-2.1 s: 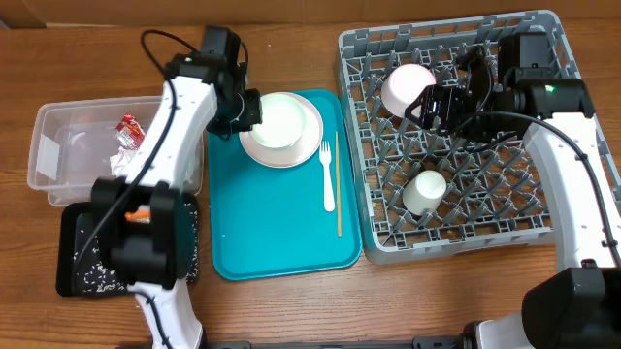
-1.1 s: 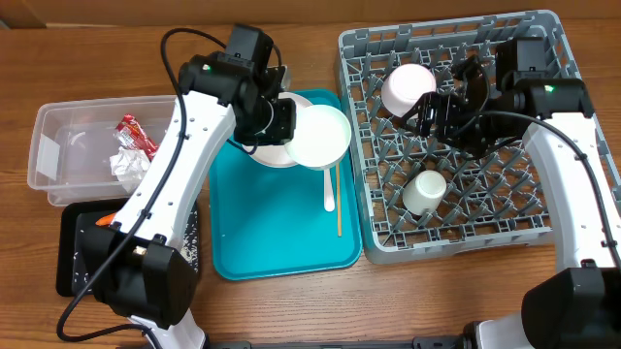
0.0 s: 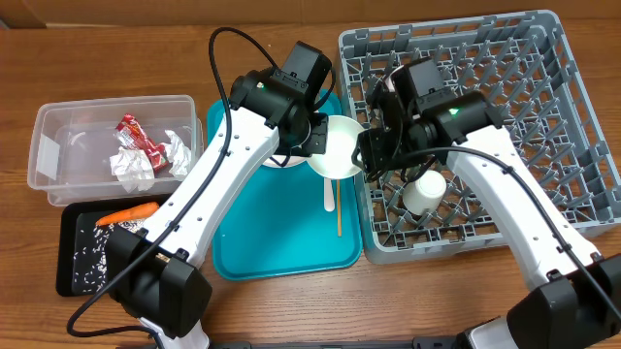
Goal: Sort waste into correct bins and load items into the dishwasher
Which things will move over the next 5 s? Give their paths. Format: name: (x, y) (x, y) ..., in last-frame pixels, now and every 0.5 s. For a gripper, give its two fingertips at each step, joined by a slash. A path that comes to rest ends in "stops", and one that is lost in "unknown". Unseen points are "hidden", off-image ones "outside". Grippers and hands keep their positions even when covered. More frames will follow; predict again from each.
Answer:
white bowl: (336, 147) (336, 147) (337, 146) (339, 145) (342, 142) (386, 102) (463, 38) (488, 45) (514, 52) (528, 52) (532, 51)
robot's left gripper: (306, 144)/(306, 144) (306, 144)/(306, 144) (306, 144)/(306, 144) (307, 144)/(308, 144) (294, 120)/(325, 122) (242, 114)/(295, 116) stops
robot's right gripper: (354, 161)/(376, 158) (354, 148)/(368, 146) (362, 151)/(362, 151) (363, 149)/(363, 149) (367, 142)/(367, 142) (426, 94)/(426, 94) (511, 44)/(511, 44) (546, 48)/(546, 48) (539, 58)/(539, 58) (559, 60)/(559, 60) (562, 56)/(562, 56)

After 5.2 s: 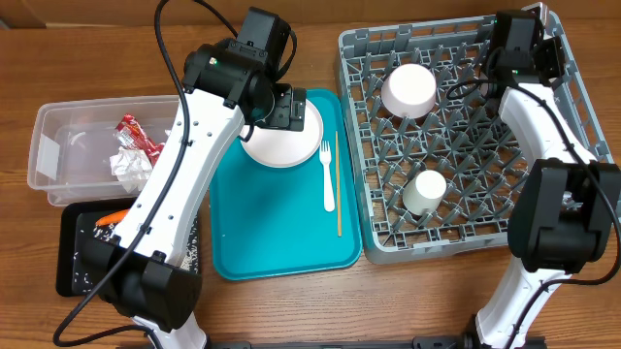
white bowl: (534, 50) (525, 52) (516, 53) (502, 56) (502, 57) (507, 76) (506, 76) (503, 78) (499, 83) hidden hidden
robot's right gripper: (562, 57)/(562, 57) (561, 63)/(561, 63) (541, 60)/(541, 60) (523, 59)/(524, 59) (525, 63)/(526, 63) (529, 77)/(529, 77) (527, 88)/(530, 86) (524, 87)/(524, 87) (521, 99)/(521, 99) (487, 130)/(518, 118) (447, 128)/(495, 111)

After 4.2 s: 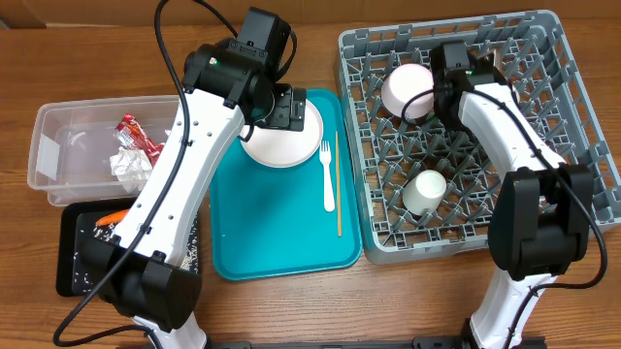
white bowl: (492, 92) hidden hidden (469, 119) (465, 124) (461, 130) stops
robot's left gripper: (241, 113)/(293, 116) (240, 113)/(293, 115) (241, 113)/(293, 115) (240, 113)/(293, 115) (240, 113)/(293, 115) (240, 113)/(293, 115) (240, 113)/(293, 115) (240, 113)/(293, 115) (235, 84)/(289, 84) (115, 54)/(174, 39) (87, 67)/(142, 44)
robot's right gripper: (509, 114)/(515, 113) (468, 135)/(512, 116) (442, 114)/(493, 99) (498, 91)/(500, 92) (472, 115)/(473, 115) (465, 124)/(466, 124) (413, 116)/(414, 116) (340, 150)/(342, 149) (312, 146)/(316, 145) (279, 125)/(298, 119) (293, 120)/(316, 115)

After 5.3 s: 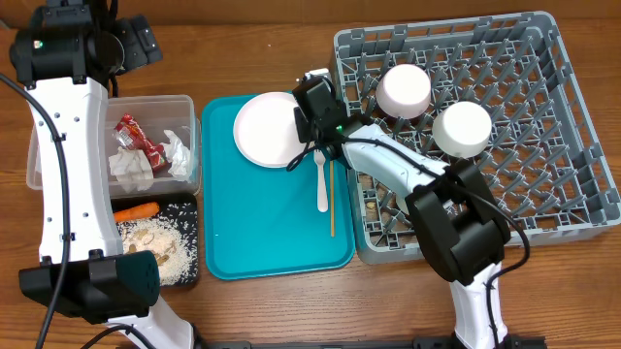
pink plate: (276, 130) (274, 130) (273, 131) (272, 133) (289, 110) (341, 84) (465, 61) (522, 52) (522, 49) (512, 58) (503, 83)
robot's right gripper: (305, 115)/(326, 111) (308, 123)/(319, 121) (314, 124)/(315, 124) (313, 121)/(314, 121) (312, 99)/(312, 99) (378, 74)/(378, 74) (505, 71)/(505, 71) (575, 41)/(575, 41) (553, 16)/(553, 16) (534, 29)/(535, 29) (521, 57)/(522, 57)

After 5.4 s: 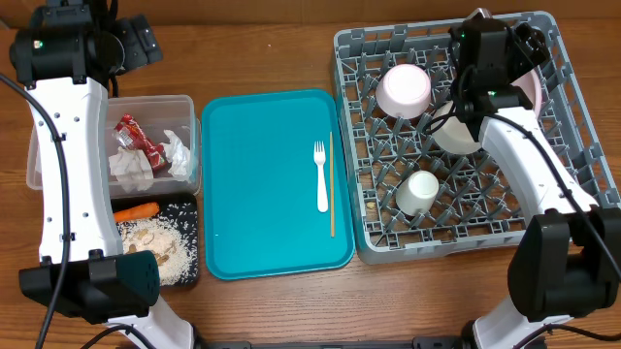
robot's right gripper: (502, 64)/(540, 38) (519, 38)/(570, 15) (435, 77)/(493, 65) (296, 160)/(343, 144) (263, 206)/(296, 193) (281, 189)/(308, 182) (290, 191)/(317, 185) (292, 182)/(320, 176) (298, 177)/(326, 172) (306, 175)/(322, 172) (305, 174)/(320, 172)

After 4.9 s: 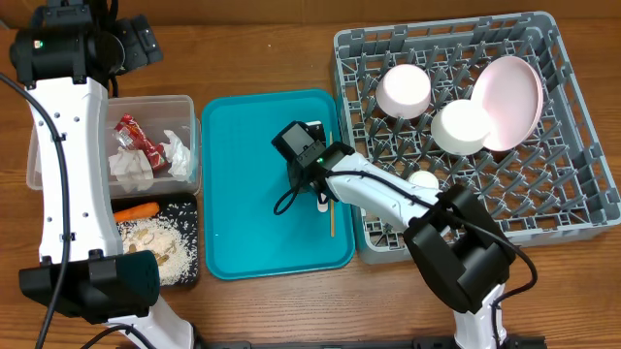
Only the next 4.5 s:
robot's right gripper: (305, 173)/(320, 171) (303, 176)/(322, 173) (280, 184)/(321, 176) (295, 188)/(296, 188) (312, 189)/(312, 189) (320, 183)/(320, 183) (319, 182)/(324, 182) (315, 179)/(341, 177) (314, 176)/(344, 175) (320, 174)/(341, 173)

